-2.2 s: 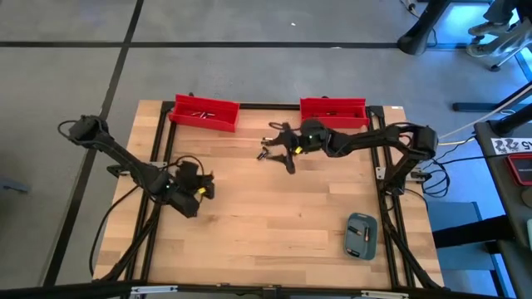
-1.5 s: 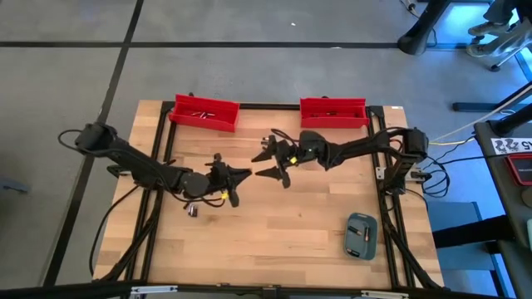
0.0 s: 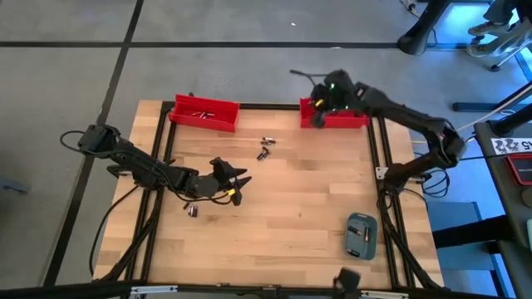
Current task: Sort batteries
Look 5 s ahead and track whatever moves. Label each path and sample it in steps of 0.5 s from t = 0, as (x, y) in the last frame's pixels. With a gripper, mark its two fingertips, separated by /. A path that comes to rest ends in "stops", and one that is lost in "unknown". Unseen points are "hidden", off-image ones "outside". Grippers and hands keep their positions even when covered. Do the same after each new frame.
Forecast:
robot's left gripper: (248, 170)/(251, 176) (247, 171)/(251, 176) (247, 171)/(251, 176) (247, 170)/(251, 176) (246, 167)/(250, 172) (245, 165)/(249, 170) (246, 167)/(249, 173) (239, 173)/(243, 180) (203, 202)/(208, 208) (179, 213)/(186, 215) (179, 210)/(186, 212)
robot's right gripper: (309, 106)/(309, 105) (318, 109)/(318, 109) (317, 114)/(317, 113) (317, 119)/(318, 118) (320, 116)/(325, 107) (323, 112)/(327, 103) (324, 100)/(329, 91) (289, 125)/(289, 113) (273, 180)/(270, 168) (266, 184)/(263, 171) (265, 183)/(262, 171)

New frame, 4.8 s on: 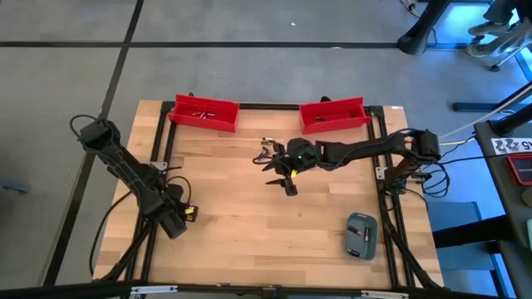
black and copper battery: hidden hidden hidden hidden hidden hidden hidden hidden (254, 128) (253, 128) (259, 117)
robot's left gripper: (178, 210)/(185, 211) (178, 209)/(185, 211) (178, 207)/(185, 208) (182, 204)/(189, 205) (185, 201)/(192, 202) (187, 197)/(193, 199) (205, 189)/(206, 190) (245, 149)/(246, 150) (252, 126)/(252, 126) (254, 130)/(254, 131) (253, 127)/(253, 131)
robot's right gripper: (265, 184)/(262, 171) (265, 183)/(262, 171) (265, 183)/(262, 171) (265, 183)/(262, 171) (263, 178)/(260, 165) (263, 178)/(261, 165) (270, 161)/(269, 150) (268, 143)/(268, 131) (264, 130)/(263, 121) (250, 132)/(248, 126) (252, 125)/(251, 123)

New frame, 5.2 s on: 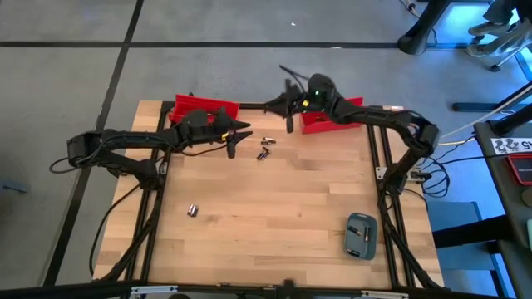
robot's left gripper: (250, 125)/(252, 131) (247, 124)/(250, 130) (247, 123)/(249, 130) (247, 123)/(249, 130) (247, 124)/(249, 130) (244, 122)/(247, 128) (233, 117)/(238, 120) (222, 116)/(227, 119) (229, 144)/(232, 149) (190, 200)/(196, 203) (184, 210)/(191, 211)
robot's right gripper: (263, 107)/(262, 106) (310, 103)/(310, 102) (315, 115)/(316, 114) (317, 118)/(318, 116) (316, 115)/(322, 108) (313, 139)/(314, 133) (310, 121)/(310, 120) (301, 113)/(301, 112) (283, 126)/(283, 126) (265, 143)/(265, 143) (264, 147)/(264, 146)

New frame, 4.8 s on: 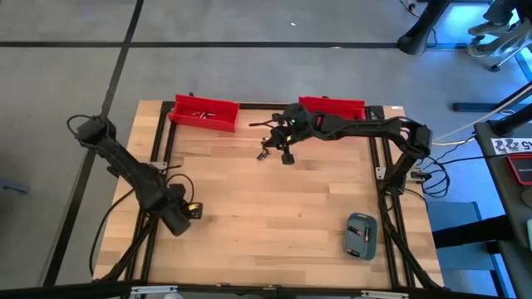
silver battery: hidden hidden (190, 210) hidden hidden hidden hidden hidden hidden (202, 114) (202, 114)
robot's left gripper: (185, 213)/(192, 213) (182, 208)/(189, 208) (184, 206)/(185, 206) (221, 176)/(221, 176) (238, 130)/(238, 131) (204, 109)/(205, 109) (202, 115)/(203, 115) (204, 117)/(205, 117) (204, 112)/(209, 113) (202, 97)/(208, 99) (220, 100)/(225, 104)
robot's right gripper: (263, 146)/(263, 146) (266, 148)/(265, 148) (268, 149)/(268, 149) (263, 158)/(263, 158) (258, 137)/(259, 131) (260, 133)/(261, 125) (261, 131)/(261, 123) (261, 131)/(262, 123) (263, 130)/(264, 122) (266, 140)/(266, 132) (262, 140)/(262, 131)

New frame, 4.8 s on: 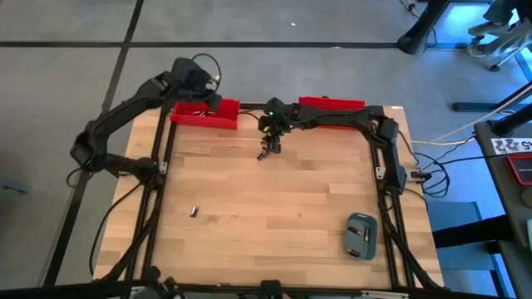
robot's left gripper: (214, 93)/(219, 96) (220, 107)/(225, 111) (222, 112)/(226, 115) (226, 114)/(230, 119) stops
robot's right gripper: (262, 140)/(262, 132) (264, 136)/(265, 128) (280, 139)/(282, 131) (279, 141)/(280, 133) (269, 135)/(270, 127) (273, 142)/(274, 135) (275, 144)/(275, 141) (273, 148)/(273, 147) (269, 147)/(271, 142) (276, 137)/(281, 129) (268, 139)/(274, 132)

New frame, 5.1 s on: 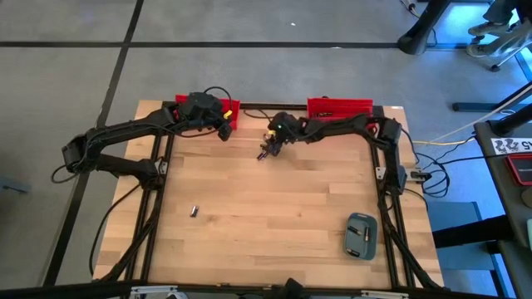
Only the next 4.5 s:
black and silver battery: (267, 137) (265, 140) (261, 149) (258, 154) stops
black and copper battery: (264, 145) (263, 145) (259, 153) (257, 156) (257, 157) (257, 159) stops
dark battery: (266, 150) (266, 150) (261, 161) (258, 167) stops
dark battery: (262, 156) (262, 156) (256, 163) (254, 168) stops
robot's left gripper: (227, 114)/(232, 119) (227, 114)/(232, 119) (227, 114)/(232, 119) (227, 114)/(232, 119) (227, 114)/(232, 119) (228, 116)/(232, 121) (234, 119)/(238, 124) (240, 123)/(244, 128) stops
robot's right gripper: (269, 139)/(274, 131) (268, 140)/(274, 132) (265, 150)/(270, 142) (262, 152)/(265, 143) (264, 159)/(266, 151) (265, 156)/(265, 156) (270, 147)/(270, 147) (276, 134)/(278, 131) (273, 122)/(279, 114) (276, 118)/(283, 111)

